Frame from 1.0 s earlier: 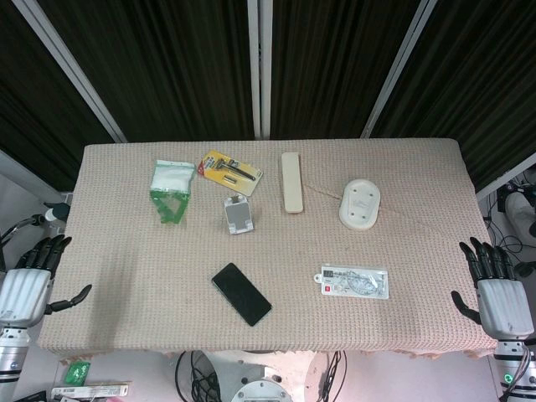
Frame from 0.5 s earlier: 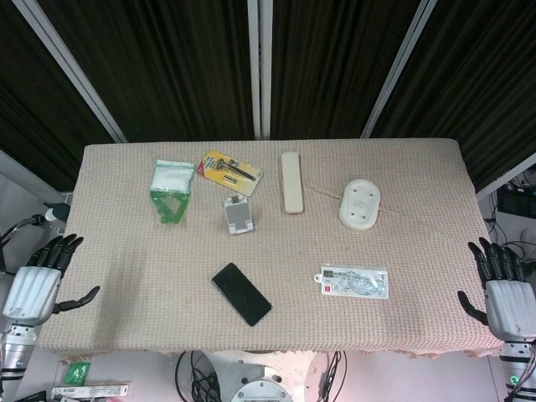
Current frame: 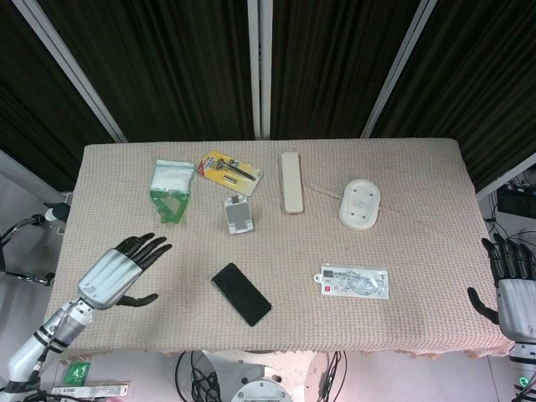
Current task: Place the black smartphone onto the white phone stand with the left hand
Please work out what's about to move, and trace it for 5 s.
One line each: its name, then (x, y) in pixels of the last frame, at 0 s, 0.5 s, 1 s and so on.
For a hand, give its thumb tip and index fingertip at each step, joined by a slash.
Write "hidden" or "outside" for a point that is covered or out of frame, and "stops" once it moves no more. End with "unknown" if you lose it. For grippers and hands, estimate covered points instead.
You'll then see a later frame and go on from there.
black smartphone: (241, 294) (241, 294) (241, 294) (241, 294) (241, 294) (240, 295) (239, 294) (241, 288) (229, 262) (209, 209) (222, 205)
left robot hand: (157, 296)/(172, 245) (198, 301)/(235, 268) (209, 298)/(248, 273) (216, 300)/(254, 279) (220, 299)/(254, 277) (221, 298)/(251, 278) (220, 296)/(248, 277) (221, 291)/(248, 272) (206, 262)/(235, 244) (174, 199)/(202, 183) (199, 198)/(220, 182)
right robot hand: (470, 288)/(483, 240) (474, 289)/(489, 240) (476, 290)/(492, 240) (480, 291)/(497, 241) (483, 290)/(501, 241) (484, 290)/(503, 240) (482, 290)/(500, 241) (480, 291)/(497, 241) (482, 290)/(500, 240) (483, 289)/(502, 240) (486, 291)/(506, 243)

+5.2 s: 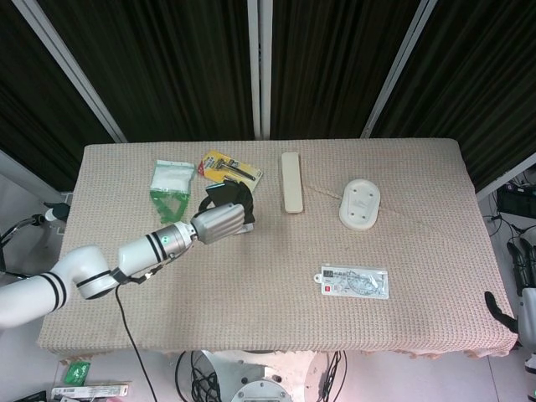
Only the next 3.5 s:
black smartphone: (227, 203) (233, 205) (236, 209) (237, 210) (235, 209) (236, 210) (239, 208) (241, 204)
left robot hand: (209, 198)/(228, 181) (217, 197)/(236, 182) (220, 201)/(240, 188) (222, 203)/(241, 189) (220, 201)/(239, 187) (221, 203)/(239, 189) (221, 205)/(248, 193) (219, 207)/(260, 197)
right robot hand: (487, 292)/(508, 244) (493, 296)/(517, 247) (494, 297)/(518, 248) stops

